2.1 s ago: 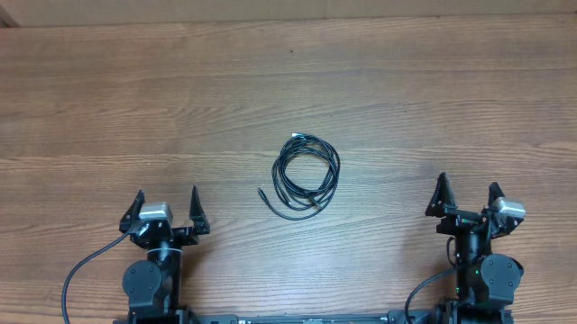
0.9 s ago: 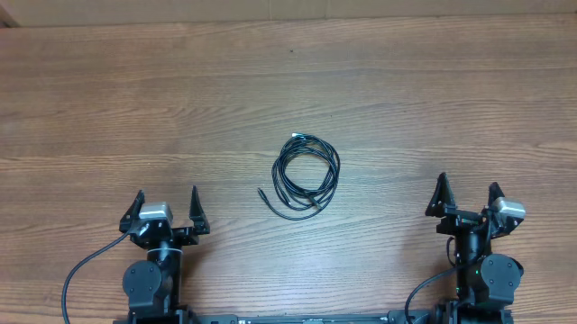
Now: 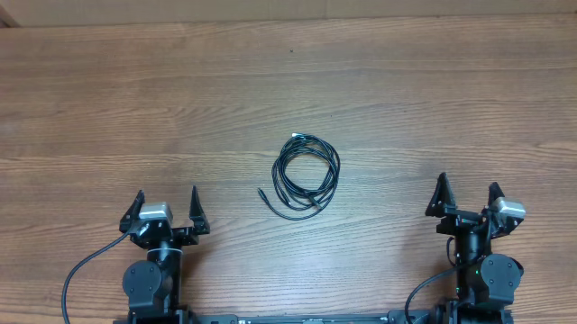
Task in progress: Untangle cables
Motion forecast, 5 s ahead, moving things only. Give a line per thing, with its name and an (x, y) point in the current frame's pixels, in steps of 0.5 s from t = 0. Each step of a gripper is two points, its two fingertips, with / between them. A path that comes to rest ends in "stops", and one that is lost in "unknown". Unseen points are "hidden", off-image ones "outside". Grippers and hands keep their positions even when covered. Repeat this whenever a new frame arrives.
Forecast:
robot's left gripper: (143, 193)/(192, 188) (143, 193)/(192, 188) (143, 193)/(192, 188) (143, 193)/(192, 188) (143, 194)/(192, 188) (143, 193)/(192, 188) (143, 193)/(192, 188) (142, 194)/(190, 188) (124, 178)/(183, 179) outside/(78, 226) outside/(80, 41)
robot's right gripper: (443, 177)/(490, 184) (443, 177)/(490, 184) (429, 178)/(478, 172) (520, 260)/outside (567, 126)/outside (465, 48)/(517, 62) (445, 61)/(492, 76) (444, 70)/(491, 85) (443, 80)/(490, 95) (442, 83)/(489, 98) (446, 75)/(498, 88)

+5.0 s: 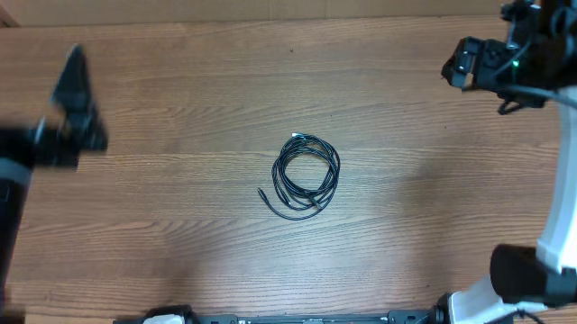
robot's left gripper: outside/(80, 41) (161, 53)/(208, 56) (193, 74)/(228, 77) (193, 71)/(228, 75) (182, 62)/(221, 74) outside/(178, 31) (123, 0)/(186, 33) outside/(193, 12) (139, 57)/(210, 80) (222, 130)/(263, 147) (250, 152)/(284, 164)
robot's right gripper: (446, 75)/(498, 88) (469, 86)/(529, 97) (477, 97)/(540, 107) (477, 96)/(540, 107) (477, 96)/(540, 107) (477, 96)/(540, 107) (476, 94)/(539, 105) (469, 98)/(529, 110) (464, 97)/(523, 109) (465, 96)/(524, 108) (460, 98)/(518, 110)

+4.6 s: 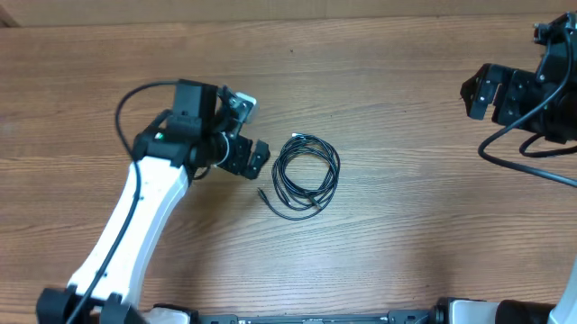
black cable with slim silver plug: (305, 176) (305, 176) (305, 176) (305, 176) (305, 176) (304, 176) (303, 176) (303, 176) (303, 176) (304, 178) (302, 159)
black USB cable 1: (307, 173) (307, 173) (307, 173) (307, 173) (307, 173) (306, 173) (305, 174) (305, 174) (305, 174) (305, 175) (303, 154)
black USB cable 2: (306, 171) (306, 171) (306, 171) (306, 171) (306, 171) (305, 171) (305, 172) (305, 172) (305, 172) (305, 174) (304, 152)
robot's left gripper: (229, 140)/(267, 157) (251, 153)/(285, 164) (256, 163)/(284, 168) (258, 159)/(290, 164) (266, 164)/(300, 179) (246, 161)/(282, 175) (253, 167)/(287, 178) (250, 166)/(281, 177) (267, 160)/(293, 170) (279, 168)/(282, 169) (286, 158)/(288, 159)
robot's right gripper: (465, 93)/(524, 105) (460, 98)/(518, 110) (460, 98)/(517, 110) (460, 98)/(517, 110) (460, 98)/(517, 110) (459, 98)/(517, 110) (459, 98)/(517, 110) (454, 96)/(509, 108) (453, 95)/(508, 107) stops

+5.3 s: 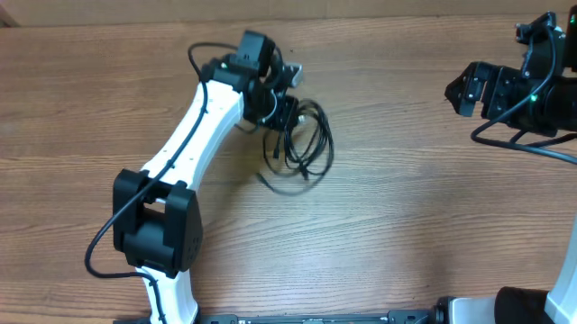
black cable with slim silver plug: (300, 146) (308, 95) (311, 68) (310, 68) (309, 72) (308, 68) (306, 64) (297, 64) (286, 68) (322, 84) (346, 93)
black USB cable 1: (302, 140) (309, 90) (310, 63) (309, 63) (308, 66) (305, 62) (302, 58) (291, 58) (264, 66) (246, 90) (263, 117)
black USB cable 2: (303, 138) (308, 89) (309, 61) (308, 61) (307, 65) (304, 60) (301, 56) (290, 56) (263, 63) (247, 87) (265, 115)
robot's left gripper: (293, 121)/(295, 122) (298, 71)/(299, 71) (297, 40)/(297, 40) (295, 49)/(295, 49) (295, 46)/(296, 46) (296, 44)/(296, 44) (298, 34)/(299, 34) (283, 36)/(284, 36) (248, 38)/(249, 38) (227, 48)/(227, 48) (207, 56)/(230, 59)
robot's right gripper: (449, 96)/(503, 108) (420, 134)/(465, 148) (393, 128)/(428, 145) (330, 114)/(360, 119) (300, 116)/(332, 122) (284, 130)/(325, 128) (297, 118)/(322, 116) (312, 121)/(312, 121) (336, 113)/(336, 113) (427, 116)/(427, 116) (452, 118)/(452, 118)

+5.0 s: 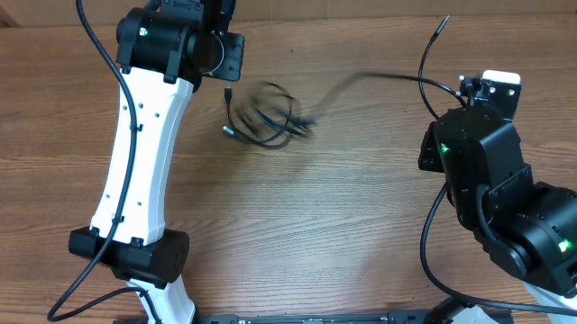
black cable with slim silver plug: (347, 94) (382, 126) (397, 119) (408, 114) (411, 113) (411, 117) (411, 117) (409, 117) (419, 104) (429, 91) (419, 92)
black USB cable 1: (264, 119) (317, 164) (318, 164) (319, 165) (319, 165) (319, 165) (319, 165) (323, 165) (316, 130) (309, 95) (261, 90)
black USB cable 2: (267, 117) (311, 153) (313, 153) (314, 153) (314, 153) (314, 153) (314, 153) (323, 155) (317, 112) (311, 69) (263, 56)
robot's left gripper: (206, 56)/(231, 60) (197, 53)/(250, 60) (214, 89)/(261, 96) (273, 102)/(314, 115) (324, 122)/(362, 142) (328, 129)/(365, 143) (328, 133)/(367, 144) (349, 147)/(349, 147) (358, 103)/(358, 103) (311, 8)/(311, 8) (150, 11)/(150, 11)
robot's right gripper: (452, 118)/(452, 118) (452, 117)/(452, 117) (507, 76)/(507, 76) (521, 78)/(521, 78) (530, 90)/(530, 90) (521, 98)/(521, 98) (518, 102)/(518, 102) (518, 103)/(518, 103) (518, 110)/(518, 110) (525, 119)/(525, 119) (537, 119)/(537, 119)

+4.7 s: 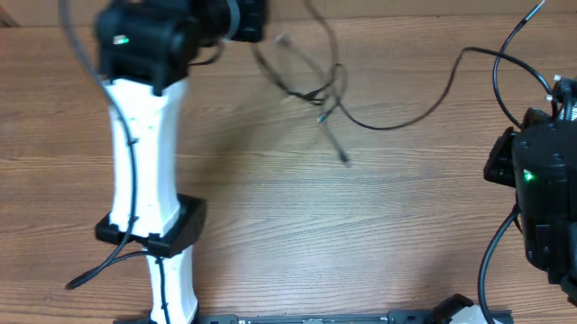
black cable with slim silver plug: (433, 86) (410, 96) (388, 106) (397, 122) (388, 76) (431, 118) (486, 156) (515, 151) (513, 143) (512, 137) (512, 130)
black USB cable 1: (307, 81) (231, 97) (155, 112) (170, 115) (162, 115) (160, 113) (146, 116) (178, 119) (198, 133) (202, 139) (202, 139)
black USB cable 2: (308, 52) (234, 58) (159, 65) (170, 67) (162, 65) (163, 60) (149, 60) (197, 60) (222, 70) (227, 75) (227, 76)
robot's left gripper: (248, 6)/(248, 6) (103, 18)/(103, 18) (82, 20)/(83, 20) (82, 20)/(83, 20) (87, 19)/(87, 19) (89, 19)/(89, 19) (95, 25)/(95, 25) (161, 23)/(162, 23) (192, 26)/(194, 27) stops
robot's right gripper: (532, 118)/(532, 118) (543, 119)/(543, 119) outside outside outside outside outside outside outside outside (564, 69)/outside

